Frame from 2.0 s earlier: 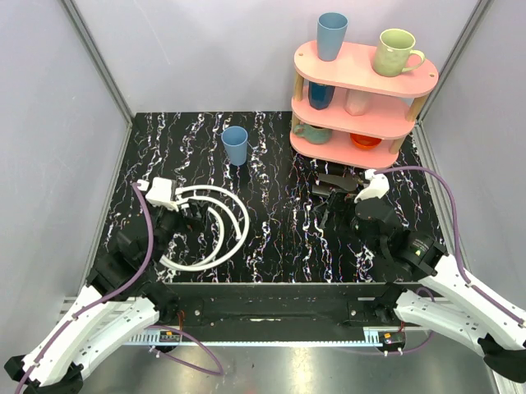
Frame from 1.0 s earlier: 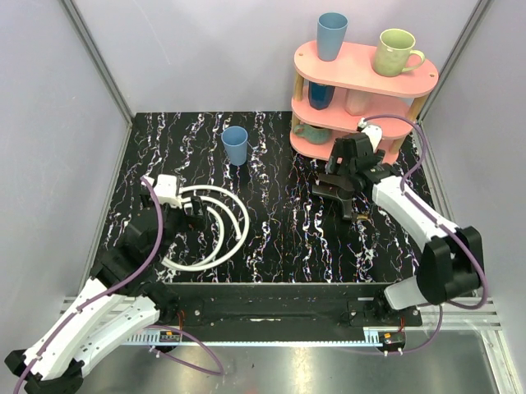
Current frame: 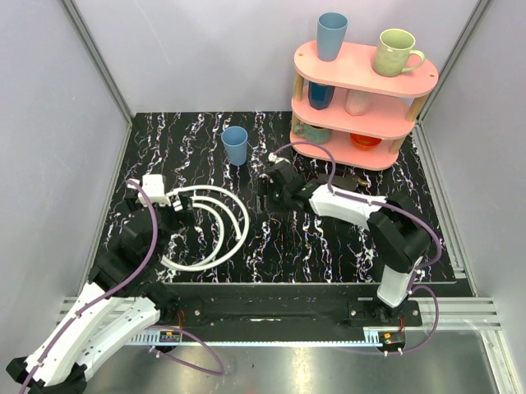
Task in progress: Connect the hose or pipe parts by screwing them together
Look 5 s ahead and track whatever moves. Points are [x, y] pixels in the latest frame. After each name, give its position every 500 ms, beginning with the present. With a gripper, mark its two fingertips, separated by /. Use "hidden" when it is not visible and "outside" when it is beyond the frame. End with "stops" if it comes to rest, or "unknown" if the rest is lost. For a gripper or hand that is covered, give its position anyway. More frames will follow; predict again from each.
white coiled hose: [207, 228] [209, 228] [216, 229] [224, 230] [230, 233] [231, 234] [230, 231] [228, 228] [227, 225] [226, 230] [225, 233]
left gripper: [192, 222]/[189, 201] [193, 222]/[189, 201] [194, 221]/[191, 200] [197, 220]/[193, 198] [204, 212]/[197, 188] [199, 201]/[187, 177] [201, 198]/[186, 174] [204, 196]/[187, 172] [209, 188]/[192, 167] [219, 169]/[207, 160] [224, 170]/[217, 163]
right gripper: [259, 211]/[261, 182] [251, 225]/[250, 206] [264, 225]/[262, 211] [280, 228]/[277, 218] [287, 230]/[284, 220] [260, 202]/[255, 191] [261, 193]/[258, 182] [268, 188]/[268, 179] [271, 183]/[274, 175] [268, 192]/[272, 185] [267, 197]/[271, 191]

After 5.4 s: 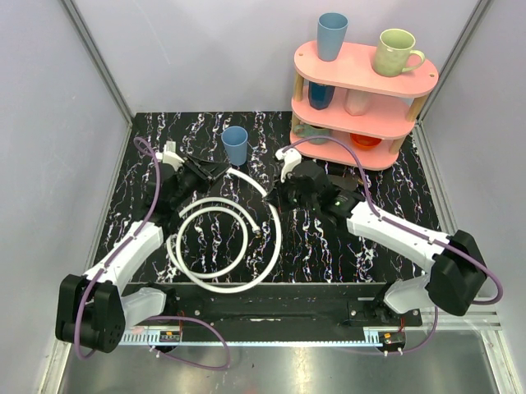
white coiled hose: [224, 235] [226, 236] [224, 238] [226, 241] [227, 243] [227, 245] [229, 246] [230, 247] [232, 249] stops
left gripper: [228, 171]/[226, 166] [224, 173]/[224, 168] [223, 177]/[224, 172] [232, 184]/[234, 179] [238, 188]/[239, 183] [238, 192]/[239, 188] [244, 194]/[246, 189] [246, 195]/[248, 191] [248, 196]/[250, 191] [249, 196]/[251, 191] [258, 190]/[259, 183]
right gripper: [266, 202]/[270, 195] [276, 209]/[280, 203] [269, 208]/[273, 201] [259, 212]/[267, 195] [259, 212]/[265, 189] [278, 211]/[278, 187] [254, 212]/[266, 191] [247, 208]/[254, 191] [247, 205]/[252, 191] [248, 204]/[251, 191] [264, 204]/[267, 197]

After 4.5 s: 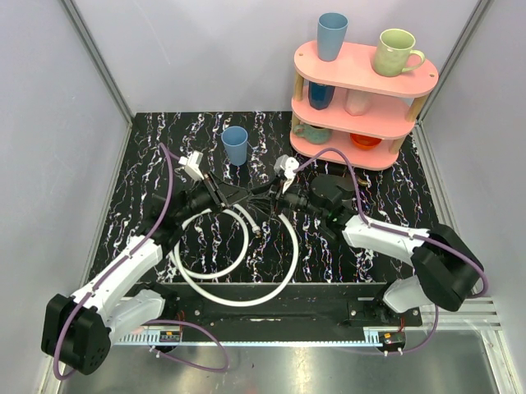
white coiled hose: [232, 249] [235, 251] [242, 256] [246, 258] stops
dark faucet with brass fittings: [339, 195] [339, 195] [339, 195] [339, 195] [340, 195] [348, 197] [348, 197] [348, 197] [348, 197] [332, 195] [282, 192]
left gripper: [249, 196]/[251, 191] [258, 191]/[259, 183] [284, 178]/[283, 164] [316, 175]/[316, 164] [326, 178]/[328, 172] [324, 184]/[327, 179] [329, 184]/[332, 179] [332, 185]/[334, 180] [333, 185]/[336, 180] [315, 181]/[318, 176] [263, 178]/[265, 173]
right gripper: [248, 204]/[251, 191] [264, 203]/[267, 197] [302, 216]/[306, 210] [320, 222]/[325, 216] [321, 223]/[326, 217] stops

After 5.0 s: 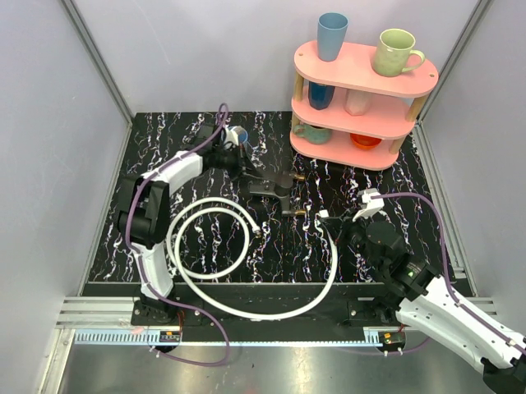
white coiled hose: [248, 258] [248, 258] [249, 258] [249, 258] [249, 258] [249, 258] [249, 258] [248, 257] [245, 251] [244, 243] [244, 242]
dark faucet with brass fittings: [278, 192] [253, 195] [248, 194] [247, 193] [247, 194] [247, 195] stops
left gripper: [259, 178]/[261, 173] [235, 180]/[238, 175] [238, 174]/[244, 171] [248, 167]/[259, 165] [251, 169]/[262, 169] [251, 175]/[261, 174] [248, 178]/[258, 178] [244, 181]/[254, 181] stops
right gripper: [325, 223]/[330, 218] [325, 223]/[330, 217] [326, 223]/[331, 217] [327, 223]/[332, 217] [328, 223]/[333, 218] [329, 223]/[334, 218] [330, 223]/[335, 218] [325, 218]/[330, 212] [314, 201]/[320, 195] [319, 186]/[325, 180] [320, 185]/[326, 178]

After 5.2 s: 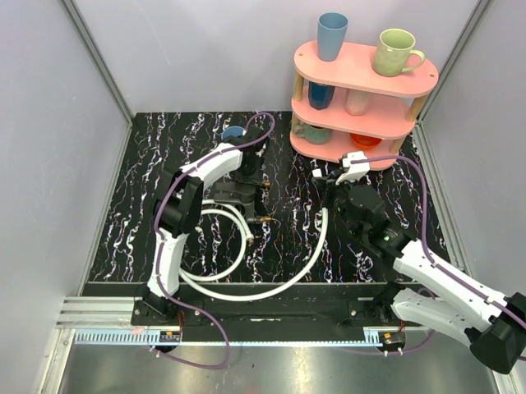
white coiled hose: [244, 242] [245, 241] [245, 240] [246, 240] [246, 239] [254, 232] [272, 227] [289, 226] [294, 226] [288, 230] [284, 231]
dark faucet with brass fittings: [244, 198] [244, 198] [243, 197] [242, 197] [241, 198] [239, 188] [224, 189] [209, 202] [206, 212] stops
left gripper: [243, 182]/[253, 182] [243, 182]/[253, 182] [242, 181]/[252, 181] [241, 181]/[251, 181] [240, 180]/[250, 180] [237, 170]/[247, 170] [224, 171]/[233, 171] [211, 182]/[221, 183] [210, 193]/[220, 194] [213, 196]/[223, 197] [214, 197]/[224, 198]
right gripper: [321, 185]/[326, 178] [321, 183]/[327, 176] [322, 183]/[328, 176] [322, 183]/[328, 176] [323, 180]/[329, 174] [344, 170]/[351, 166] [378, 174]/[385, 172] [394, 182]/[401, 179] [358, 178]/[365, 173] [303, 181]/[308, 175] [275, 193]/[278, 187]

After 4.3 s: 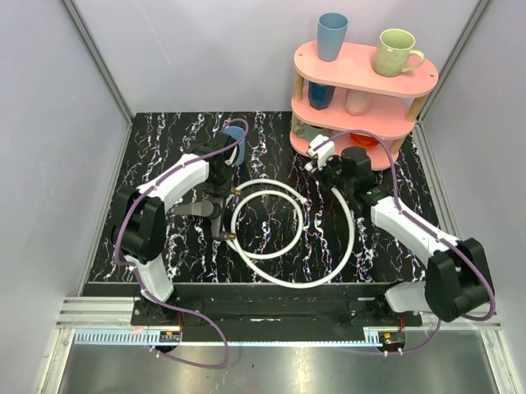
white coiled hose: [290, 230] [286, 231] [281, 232] stops
right gripper: [315, 176]/[321, 170] [286, 188]/[290, 182] [258, 201]/[260, 194] [249, 203]/[251, 196] stops

